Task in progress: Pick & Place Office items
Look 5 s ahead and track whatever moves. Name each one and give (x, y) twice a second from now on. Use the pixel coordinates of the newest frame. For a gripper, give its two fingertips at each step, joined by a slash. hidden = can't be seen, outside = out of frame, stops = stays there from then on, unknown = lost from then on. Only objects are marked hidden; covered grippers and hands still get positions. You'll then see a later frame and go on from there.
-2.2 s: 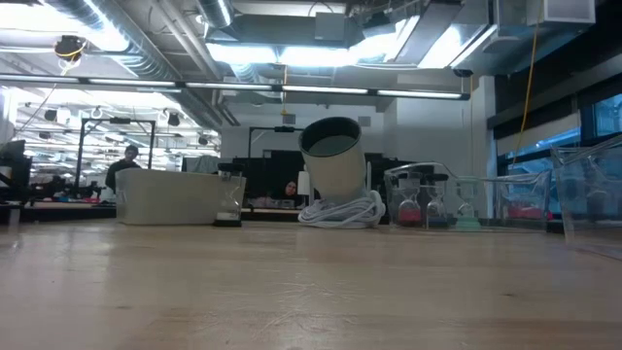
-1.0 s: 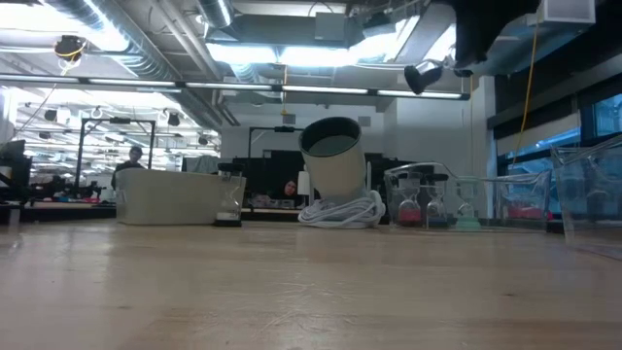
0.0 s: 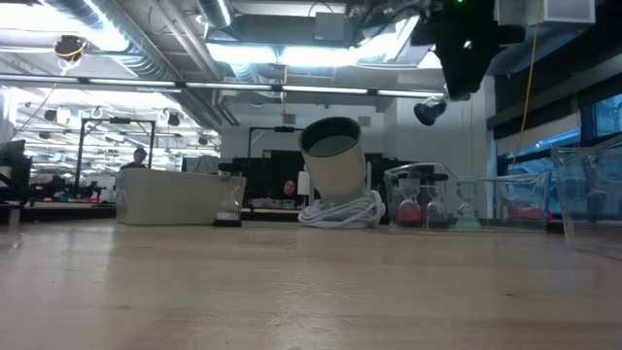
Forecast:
black hourglass with dark sand: (445, 97) (500, 158) (502, 174) (501, 185) (499, 194) (497, 199) stops
robot's left gripper: outside outside outside outside outside outside outside (225, 33)/(233, 10) (218, 101)/(244, 94) (217, 144)/(243, 140) (218, 155)/(244, 153)
robot's right gripper: (453, 88)/(472, 86) (509, 142)/(524, 132) (514, 162)/(530, 152) (505, 173)/(523, 166) (501, 180)/(520, 172) (497, 180)/(516, 170) (471, 156)/(493, 149) (453, 97)/(477, 101) (451, 77)/(472, 87) (444, 76)/(462, 85) (443, 74)/(463, 86)

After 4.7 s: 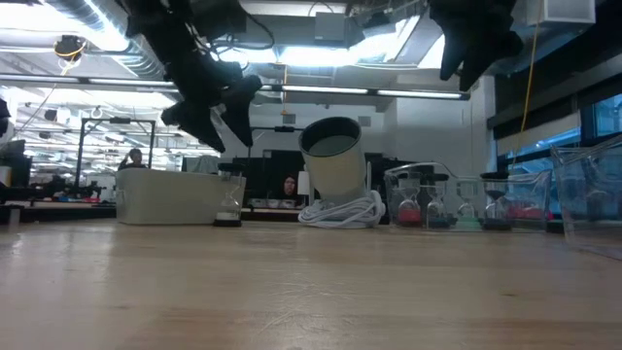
black hourglass with white sand: (229, 195) (229, 195) (229, 195) (229, 195) (229, 195) (238, 181) (268, 107) (294, 26) hidden hidden hidden
robot's left gripper: (224, 150)/(250, 145) (218, 162)/(244, 159) (219, 167)/(245, 164) (226, 175)/(252, 173) (229, 177)/(251, 174) (234, 173)/(252, 170) (260, 116)/(276, 105) outside outside outside outside
robot's right gripper: (442, 75)/(462, 85) (443, 74)/(463, 86) (443, 74)/(463, 86) (440, 74)/(459, 85) (435, 71)/(455, 83) (433, 72)/(453, 83) (415, 64)/(434, 74) outside outside outside outside

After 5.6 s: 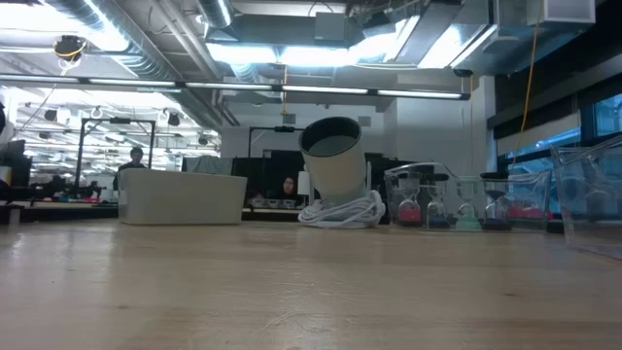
black hourglass with white sand: hidden hidden hidden hidden hidden hidden (311, 10) (392, 86) (447, 126) (461, 173) (457, 184)
robot's left gripper: outside outside outside outside outside outside (248, 20)/(269, 8) (238, 72)/(257, 60) (237, 76)/(256, 64) (234, 81)/(253, 71) (233, 81)/(252, 72)
robot's right gripper: outside outside outside outside outside outside outside (388, 63)/(400, 66) (443, 102)/(456, 99) (457, 150)/(470, 146) (451, 164)/(465, 161)

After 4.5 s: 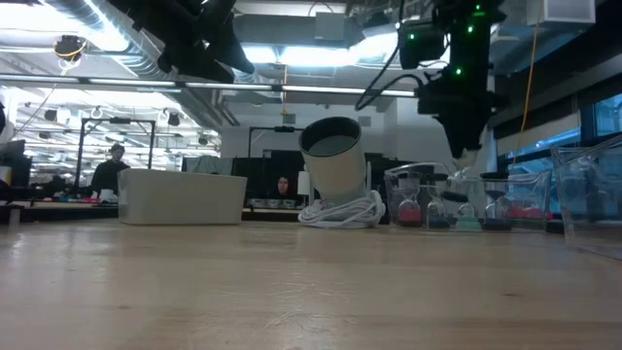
black hourglass with white sand: (461, 173) (457, 184) (454, 191) (454, 194) (452, 197) (449, 199) stops
robot's left gripper: (234, 81)/(253, 71) (233, 81)/(252, 72) (233, 84)/(252, 75) (236, 102)/(256, 98) (238, 99)/(258, 94) (239, 99)/(258, 94) (239, 97)/(259, 93) (237, 72)/(255, 63) (193, 18)/outside (166, 11)/outside (163, 18)/outside
robot's right gripper: (457, 150)/(470, 146) (451, 164)/(465, 161) (450, 170)/(465, 168) (450, 171)/(465, 170) (448, 171)/(463, 170) (447, 178)/(461, 176) (445, 179)/(462, 177) (424, 137)/(441, 138) (436, 108)/(445, 106) (456, 104)/(465, 111) (460, 103)/(463, 116)

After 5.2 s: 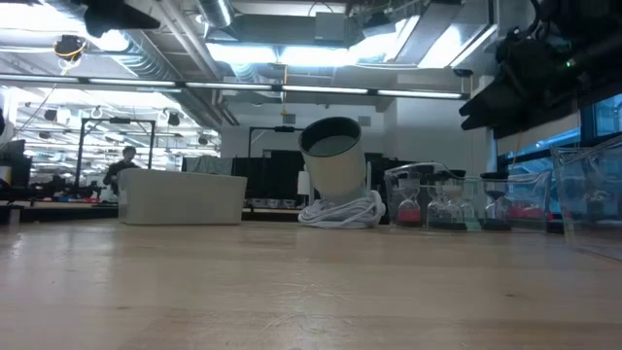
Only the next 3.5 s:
robot's left gripper: (161, 26)/outside (157, 35)/(161, 9) (156, 56)/(162, 34) (181, 88)/(181, 58) (178, 105)/(178, 79) (175, 109)/(180, 87) stops
robot's right gripper: (459, 106)/(461, 120) (459, 125)/(460, 143) (460, 126)/(462, 143) (460, 127)/(462, 143) (463, 134)/(466, 150) stops

